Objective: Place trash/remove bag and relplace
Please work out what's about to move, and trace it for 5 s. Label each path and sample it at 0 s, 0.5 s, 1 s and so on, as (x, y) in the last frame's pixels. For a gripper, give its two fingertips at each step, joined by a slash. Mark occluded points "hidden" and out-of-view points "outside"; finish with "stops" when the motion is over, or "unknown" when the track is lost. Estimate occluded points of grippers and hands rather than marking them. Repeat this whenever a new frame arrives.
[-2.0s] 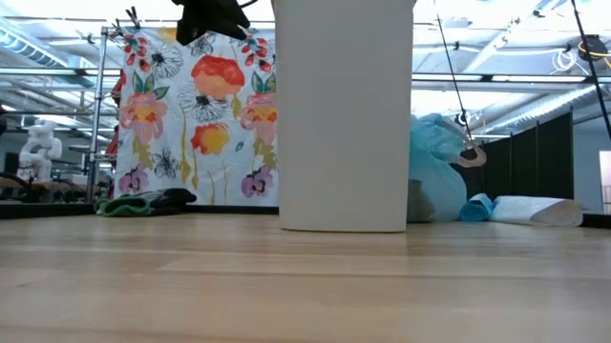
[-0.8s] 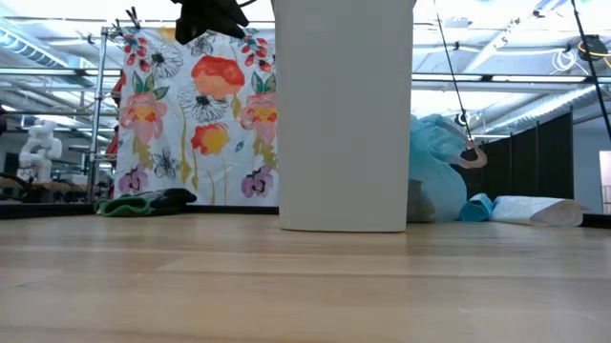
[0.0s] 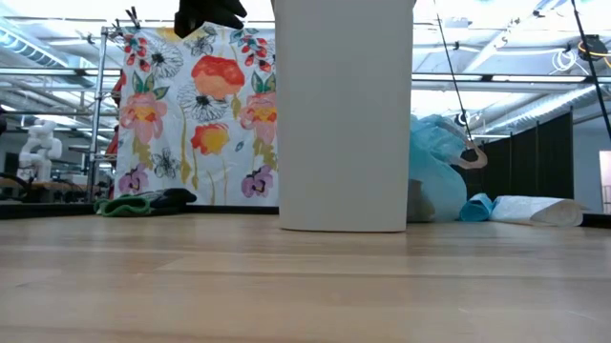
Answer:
robot's left gripper: (242, 29)/(245, 19) (240, 28)/(241, 17) (235, 32)/(236, 21) (237, 28)/(238, 17) (242, 18)/(244, 6) outside outside outside outside outside outside

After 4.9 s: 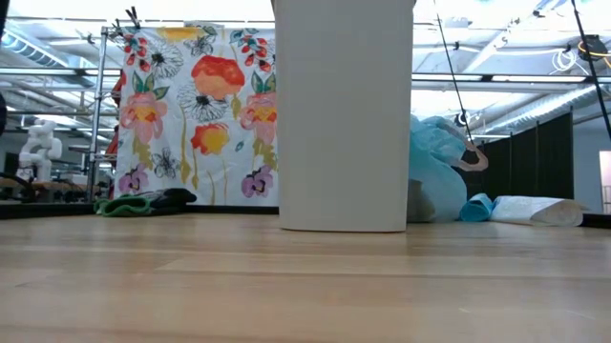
robot's left gripper: outside outside outside outside outside (275, 38)/(275, 38) outside outside outside outside outside
robot's right gripper: outside outside outside outside outside (412, 43)/(412, 43) (378, 19)/(378, 19) (363, 3)/(363, 3) outside stops

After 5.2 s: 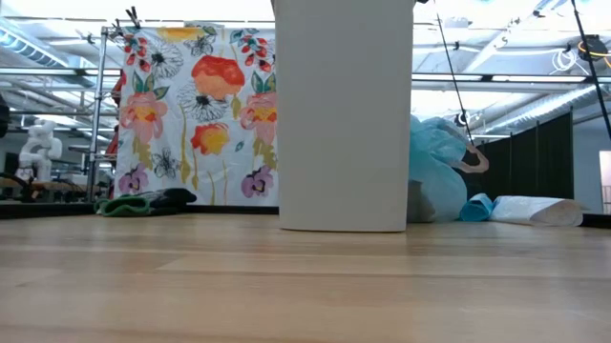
robot's left gripper: outside (279, 19)/(279, 19) (278, 68)/(278, 68) (266, 80)/(266, 80) (264, 55)/(264, 55) (283, 16)/(284, 15) (281, 25)/(285, 19) (290, 44)/(293, 38) (286, 53)/(286, 53) (268, 69)/(268, 69) (296, 11)/(296, 11)
robot's right gripper: outside (386, 26)/(386, 26) (401, 63)/(401, 63) (399, 79)/(399, 79) (398, 58)/(398, 58) (388, 31)/(392, 35) (387, 31)/(394, 38) (387, 29)/(395, 35) (387, 24)/(394, 31) (393, 29)/(400, 35) (395, 28)/(401, 34)

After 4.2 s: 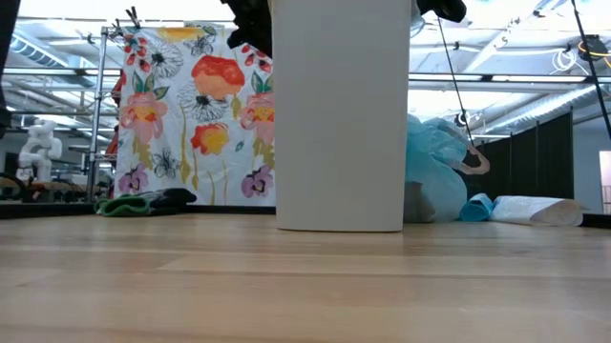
empty blue bin liner: (350, 17) (350, 17) (350, 17) (350, 17) (343, 23) (334, 28) (333, 30) (332, 33) stops
robot's left gripper: (278, 60)/(278, 60) (272, 50)/(272, 50) (310, 7)/(310, 7) (324, 28)/(324, 28) (297, 57)/(297, 57) (287, 63)/(287, 63) (287, 59)/(287, 59) (279, 58)/(279, 58) (273, 46)/(273, 46) (257, 55)/(257, 55) (262, 77)/(262, 77)
robot's right gripper: (388, 25)/(395, 31) (401, 32)/(407, 38) (384, 20)/(390, 26) (386, 22)/(386, 23) (380, 62)/(380, 62) (386, 66)/(386, 66) (390, 67)/(390, 67) (390, 67)/(390, 67) (388, 66)/(388, 66) (392, 66)/(392, 66) (410, 66)/(410, 66)

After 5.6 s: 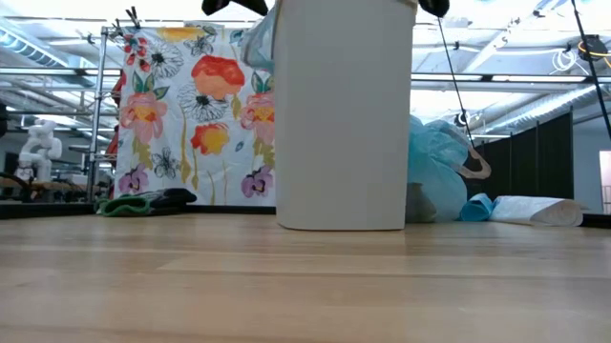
white trash bin: (343, 110) (343, 110) (343, 110) (344, 110) (344, 110) (352, 110) (364, 110) stops
filled blue trash bag: (426, 171) (426, 171) (426, 171) (426, 171) (426, 171) (437, 173) (455, 175) stops
robot's left gripper: (264, 17)/(264, 17) (274, 10)/(274, 10) (275, 10)/(275, 10) (276, 1)/(276, 1) outside outside outside outside outside outside outside
robot's right gripper: (385, 13)/(385, 13) outside outside outside outside outside outside outside outside outside outside

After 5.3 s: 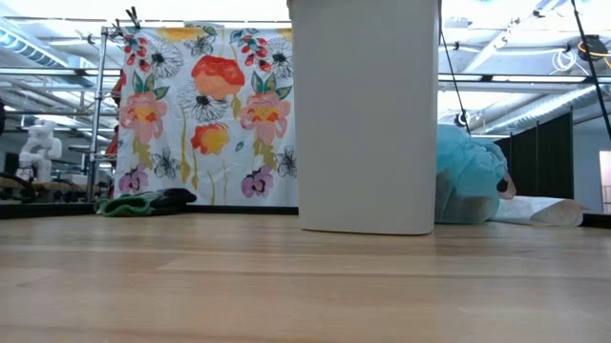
robot's left gripper: outside outside outside outside (274, 15)/(274, 15) (270, 44)/(270, 44) (260, 15)/(260, 15) outside outside outside outside
robot's right gripper: outside outside/(383, 0) outside outside outside outside outside outside outside outside outside

